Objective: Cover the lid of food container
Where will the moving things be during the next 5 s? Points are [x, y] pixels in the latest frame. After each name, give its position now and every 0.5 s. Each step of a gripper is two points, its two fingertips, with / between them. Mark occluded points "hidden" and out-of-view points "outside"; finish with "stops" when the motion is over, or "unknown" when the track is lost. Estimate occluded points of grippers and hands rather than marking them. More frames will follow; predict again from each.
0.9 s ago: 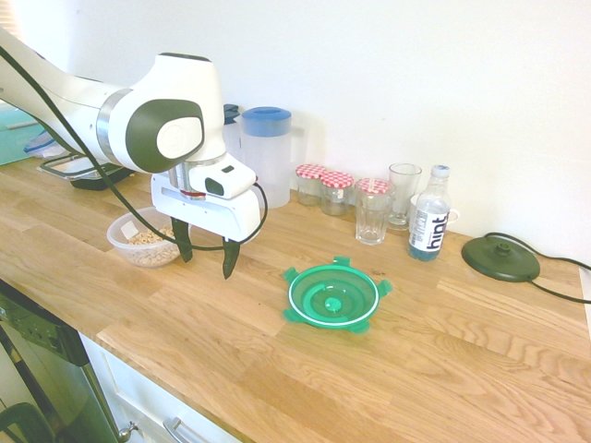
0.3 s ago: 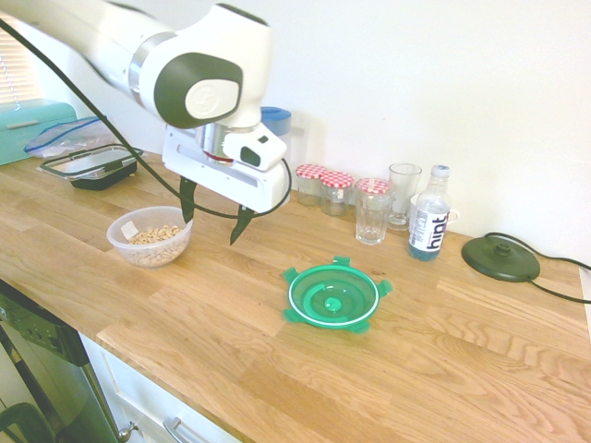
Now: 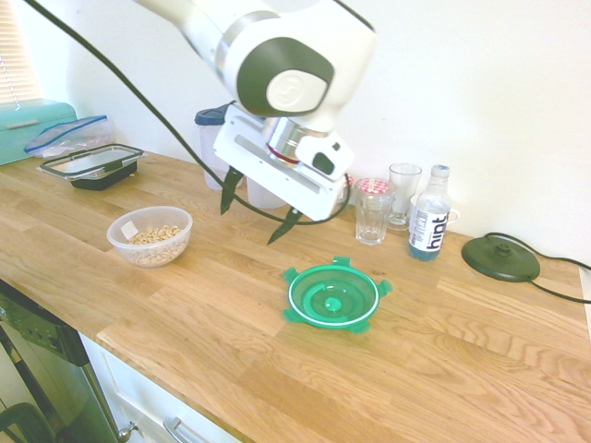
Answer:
green round lid: [333, 297] [333, 297] [333, 297] [332, 297] [330, 297] [328, 296] [322, 295] [323, 262] [327, 218] [320, 180] [249, 160]
gripper: [268, 242]/[230, 216] [336, 286]/[300, 251] [391, 310]/[355, 273] [380, 316]/[350, 280] [359, 316]/[333, 280] [348, 320]/[331, 295] [343, 322]/[335, 310] [345, 317]/[345, 317] [361, 223]/[361, 223] [349, 171]/[349, 171] [269, 128]/[269, 128]

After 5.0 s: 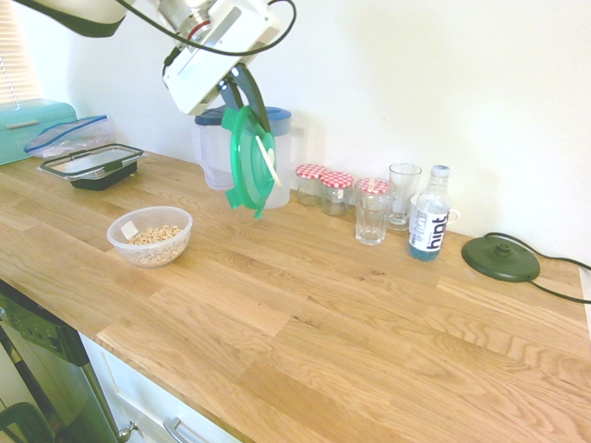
green round lid: [249, 160] [217, 161] [184, 169] [160, 181] [145, 192] [147, 194] [144, 199] [142, 203] [136, 208] [132, 213] [133, 218]
clear plastic bowl of nuts: [150, 237] [150, 237] [150, 237] [150, 237] [150, 237] [149, 237] [146, 237] [143, 236] [137, 237] stops
gripper: [269, 128]/[269, 128] [220, 123]/[220, 123] [172, 134]/[172, 134] [151, 152]/[151, 152] [131, 163]/[131, 163] [134, 165]/[134, 165] [136, 174]/[136, 174] [135, 177]/[135, 177] [124, 180]/[124, 180] [115, 179]/[116, 193] [99, 165]/[96, 195]

